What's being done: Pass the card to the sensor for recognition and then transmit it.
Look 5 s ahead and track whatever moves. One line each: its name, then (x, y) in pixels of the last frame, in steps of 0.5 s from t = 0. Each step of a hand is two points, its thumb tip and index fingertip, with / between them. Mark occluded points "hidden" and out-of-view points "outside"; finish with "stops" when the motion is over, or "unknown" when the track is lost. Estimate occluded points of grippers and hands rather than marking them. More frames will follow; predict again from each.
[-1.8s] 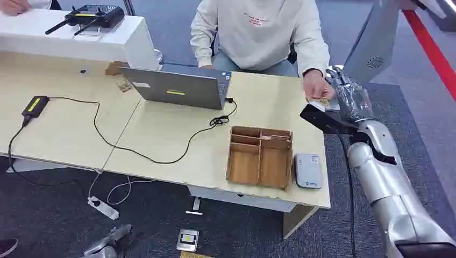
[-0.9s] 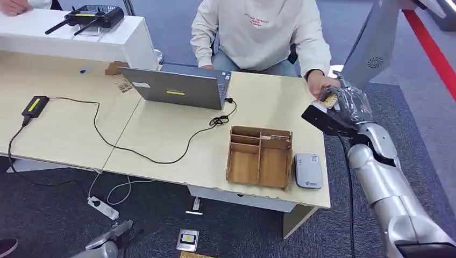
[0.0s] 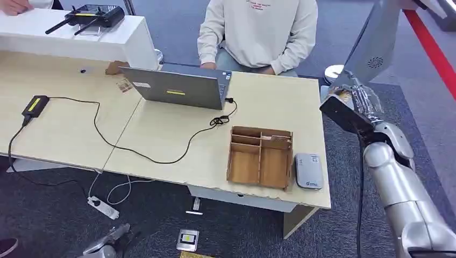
yellow printed card: (343, 97) (340, 133) (332, 149) (326, 161) (322, 170) (320, 174) (316, 174) (314, 172) (313, 171) (342, 129) (365, 87)
right robot hand: (341, 103)/(333, 93) (337, 138)/(330, 128) (330, 153)/(323, 144) (325, 165)/(319, 156) (321, 174)/(316, 164) (318, 177)/(313, 168) (315, 177)/(310, 168) (312, 175)/(308, 167) (311, 175)/(306, 167) (340, 133)/(334, 123) (364, 93)/(358, 78)
human hand on the left: (215, 69)/(210, 73) (227, 53)/(224, 61) outside outside outside outside outside outside (200, 39)/(193, 48) (217, 61)/(213, 67) (219, 67)/(215, 72)
human hand on the right: (259, 71)/(256, 75) (261, 71)/(258, 75) (261, 71)/(258, 75) (263, 71)/(259, 75) (263, 71)/(259, 75) (263, 71)/(259, 75) (263, 71)/(259, 75) (258, 65)/(255, 70) (254, 53)/(252, 60) (294, 69)/(298, 73) (328, 86)/(338, 89)
bystander's hand: (28, 7)/(22, 12) (28, 7)/(22, 12) (28, 7)/(22, 12) (28, 7)/(22, 12) (28, 7)/(22, 12) (28, 7)/(22, 12) (28, 7)/(22, 12) (28, 7)/(22, 12) (28, 7)/(22, 12) (20, 5)/(14, 9) (11, 3)/(6, 6)

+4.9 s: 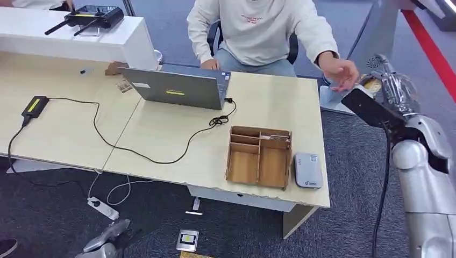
yellow printed card: (372, 86) (336, 89) (300, 91) (280, 93) (284, 94) stops
right robot hand: (369, 92)/(361, 80) (344, 97)/(345, 73) (318, 102)/(328, 66) (302, 110)/(318, 67) (301, 122)/(318, 79) (296, 131)/(309, 91) (285, 135)/(289, 101) (280, 136)/(283, 105) (281, 137)/(285, 107) stops
left robot hand: (140, 230)/(129, 221) (140, 229)/(129, 220) (141, 229)/(130, 220) (139, 229)/(128, 221) (135, 232)/(123, 224) (134, 231)/(121, 224) (137, 227)/(124, 219) (139, 226)/(127, 218) (141, 224)/(129, 216) (143, 223)/(132, 214) (144, 222)/(134, 213)
human hand on the left: (219, 67)/(215, 72) (219, 67)/(215, 72) (219, 66)/(216, 72) (224, 68)/(222, 73) (235, 71)/(238, 75) (243, 72)/(248, 76) stops
human hand on the right: (332, 86)/(342, 89) (314, 87)/(320, 90) (296, 87)/(298, 92) (286, 86)/(286, 95) (287, 85)/(290, 99) (289, 85)/(294, 101) stops

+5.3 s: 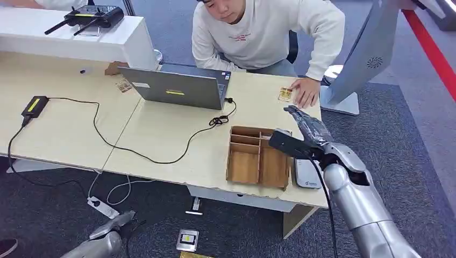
yellow printed card: (271, 138) (271, 138) (271, 138) (273, 139) (285, 126) (298, 112) (303, 102) (299, 96) (295, 90) (264, 94) (257, 91)
right robot hand: (280, 138)/(284, 108) (274, 140)/(277, 113) (272, 142)/(274, 115) (272, 144)/(274, 118) (284, 131)/(282, 111) (295, 117)/(290, 104) (304, 106)/(298, 95) (308, 99)/(306, 85) (312, 91)/(313, 74) (319, 81)/(336, 44) (348, 58)/(337, 56)
left robot hand: (145, 222)/(135, 213) (145, 223)/(135, 215) (145, 224)/(134, 215) (145, 225)/(134, 216) (145, 225)/(133, 216) (144, 225)/(132, 217) (143, 225)/(132, 217) (143, 224)/(132, 216) (143, 222)/(132, 215) (141, 226)/(130, 218) (135, 239)/(121, 236)
human hand on the right: (290, 88)/(295, 103) (290, 88)/(295, 103) (290, 88)/(295, 103) (290, 88)/(294, 103) (290, 87)/(295, 102) (290, 86)/(295, 100) (291, 86)/(295, 98) (293, 87)/(292, 95) (296, 88)/(290, 91) (263, 93)/(261, 105) (258, 119)/(267, 126)
bystander's hand: outside outside outside outside outside outside outside outside outside (41, 6)/(50, 7) (65, 9)/(74, 7)

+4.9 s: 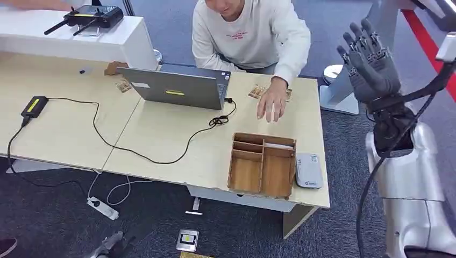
yellow printed card: (257, 91) (257, 91) (258, 90) (259, 89) (264, 77) (259, 65) (266, 66) (284, 75) (297, 82) (299, 86) (299, 86)
right robot hand: (352, 55)/(339, 48) (331, 69)/(328, 86) (337, 68)/(352, 58) (343, 66)/(376, 30) outside outside outside outside outside outside outside
left robot hand: (134, 239)/(121, 233) (141, 237)/(123, 247) (135, 236)/(116, 248) (129, 235)/(109, 250) (139, 243)/(142, 235) (152, 242)/(178, 195) (152, 242)/(184, 182) (146, 252)/(181, 193) (143, 253)/(175, 195) (144, 251)/(175, 193) (144, 257)/(183, 202)
human hand on the left: (246, 72)/(251, 76) (246, 72)/(251, 76) (253, 73)/(254, 80) (261, 73)/(257, 83) (264, 67)/(262, 74) (255, 59)/(255, 60) (237, 60)/(233, 56) (217, 65)/(205, 57) (204, 70)/(187, 62) (203, 74)/(186, 67) (202, 74)/(185, 67)
human hand on the right: (259, 114)/(269, 121) (252, 138)/(263, 143) (266, 129)/(278, 134) (281, 121)/(294, 125) (292, 122)/(305, 129) (291, 93)/(299, 102) (290, 72)/(294, 82) (292, 74)/(294, 83) (295, 77)/(294, 86) (298, 81)/(296, 89) (298, 81)/(296, 90)
bystander's hand: (63, 9)/(72, 8) (73, 10)/(83, 6) stops

